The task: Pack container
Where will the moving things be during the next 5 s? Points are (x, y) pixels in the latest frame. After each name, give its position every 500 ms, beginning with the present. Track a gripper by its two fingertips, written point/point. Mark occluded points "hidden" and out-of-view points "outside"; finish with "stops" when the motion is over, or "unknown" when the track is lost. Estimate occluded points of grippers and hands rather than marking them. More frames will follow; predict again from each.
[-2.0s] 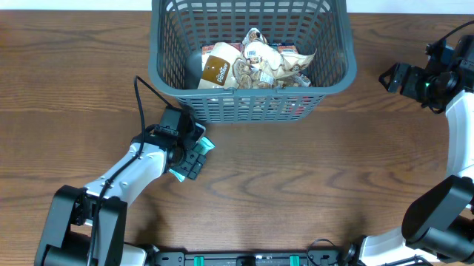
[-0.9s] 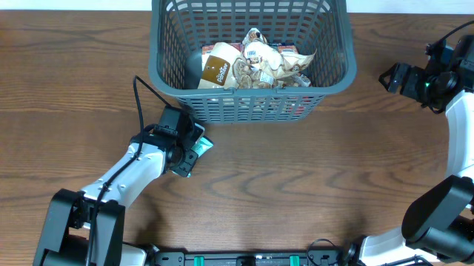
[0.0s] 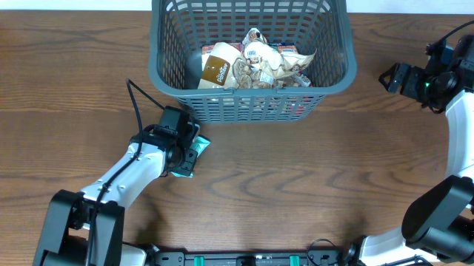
teal snack packet: (187, 155) (179, 151) (170, 147) (150, 141) (129, 123) (110, 98) (109, 65) (152, 32) (196, 35) (218, 54) (207, 71)
robot's left gripper: (183, 160)/(187, 162) (178, 161)/(182, 163) (166, 156)/(171, 157) (145, 152)/(150, 152) (131, 137)/(136, 137) (114, 107)/(120, 106) (109, 73)/(115, 73) (155, 38)/(161, 40) (201, 41)/(205, 44) (209, 57)/(212, 61) (193, 57)/(209, 72)

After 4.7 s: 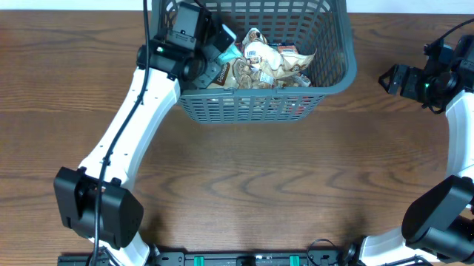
teal snack packet: (218, 58) (200, 80) (197, 89) stops
robot's left gripper: (203, 61)/(207, 65) (190, 55)/(211, 75) (189, 44)/(215, 70) outside/(206, 26) outside (49, 41)/(103, 35) (71, 110)/(121, 104) (89, 146)/(137, 145) (88, 157)/(136, 155) stops
robot's right gripper: (387, 80)/(422, 89) (387, 80)/(422, 90) (388, 76)/(424, 85) (405, 42)/(447, 46) (427, 20)/outside (433, 47)/outside (386, 102)/(436, 106) (335, 145)/(378, 141) (327, 150)/(370, 146) stops

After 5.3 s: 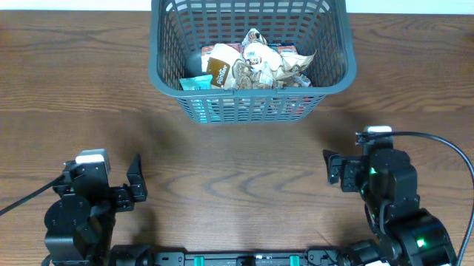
robot's left gripper: (88, 158)/(137, 156) (88, 158)/(137, 156) (89, 158)/(137, 156) (89, 158)/(137, 156) (89, 158)/(137, 156) (89, 158)/(137, 156) (89, 158)/(137, 156) (97, 169)/(144, 170) (92, 167)/(141, 168) (99, 146)/(146, 147) (108, 149)/(151, 150)

